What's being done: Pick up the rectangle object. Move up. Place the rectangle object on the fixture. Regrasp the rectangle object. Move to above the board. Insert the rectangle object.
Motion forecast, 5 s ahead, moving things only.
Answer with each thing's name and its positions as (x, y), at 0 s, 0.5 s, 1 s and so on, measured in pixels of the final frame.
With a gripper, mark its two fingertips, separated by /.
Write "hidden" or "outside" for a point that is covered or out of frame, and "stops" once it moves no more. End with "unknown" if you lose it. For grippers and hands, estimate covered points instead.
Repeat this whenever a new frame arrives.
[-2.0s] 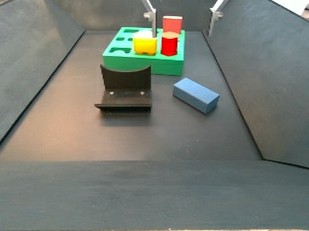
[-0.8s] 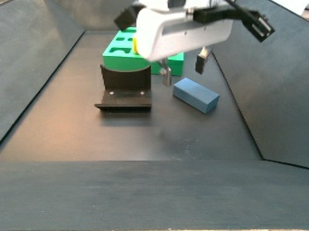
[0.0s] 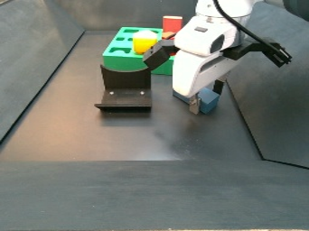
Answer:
blue rectangular block: (196, 95) (194, 96) (193, 96) (194, 90) (196, 80) (198, 63) (202, 42) (201, 21) (189, 12) (175, 11) (159, 14)
gripper: (195, 110)/(214, 95) (199, 109)/(207, 102) (198, 108)/(206, 101) (198, 108)/(207, 101) (201, 93)/(210, 86) (203, 79)/(213, 72) (209, 55)/(219, 49) (205, 33)/(219, 29) (182, 23)/(200, 22) (161, 18)/(181, 18) (147, 24)/(166, 25)

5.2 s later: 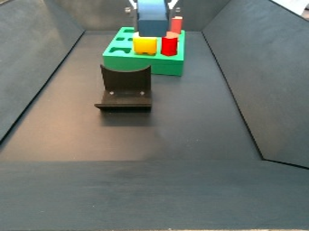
blue rectangular block: (153, 15) (139, 17) (124, 19) (124, 43) (124, 66) (124, 81) stops
gripper: (142, 28)/(162, 28) (129, 30)/(149, 29) (114, 29)/(134, 29) (117, 54)/(135, 53) (118, 79)/(134, 79) (117, 95)/(133, 94) (106, 88)/(140, 87) (101, 66)/(139, 65) (99, 38)/(139, 35) (102, 7)/(141, 4) (101, 10)/(141, 5)

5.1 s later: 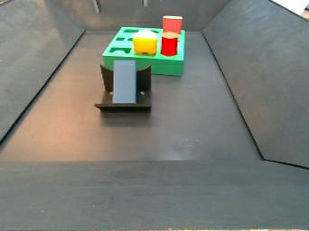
blue rectangular block: (125, 82) (125, 82) (125, 82) (125, 82) (125, 82) (125, 82) (125, 82) (125, 82) (122, 77) (114, 55) (109, 27)
gripper: (101, 10)/(142, 5) (101, 10)/(142, 6) (101, 8)/(144, 6) (100, 6)/(144, 4) (105, 27)/(146, 23) (109, 56)/(146, 53) (110, 74)/(145, 72) (109, 75)/(144, 72) (115, 68)/(131, 68) (106, 44)/(126, 45) (98, 9)/(121, 11)

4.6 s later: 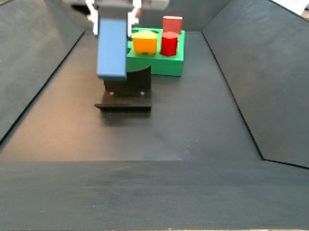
blue rectangular block: (113, 50) (108, 22) (118, 3) (139, 0) hidden hidden hidden hidden hidden (132, 3) (130, 10)
gripper: (105, 37)/(125, 39) (97, 1)/(121, 3) outside outside outside outside outside outside outside outside (123, 2)/(135, 4)

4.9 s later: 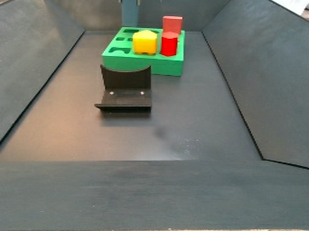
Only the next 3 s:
blue rectangular block: (129, 9) (130, 13) (131, 15) (131, 16) (131, 17) (132, 19) (133, 22)
gripper: (123, 1)/(135, 3) (124, 6)/(135, 7) (125, 8)/(136, 9) (125, 8)/(136, 9) (124, 9)/(135, 10) (125, 12)/(136, 14) (126, 15)/(137, 17)

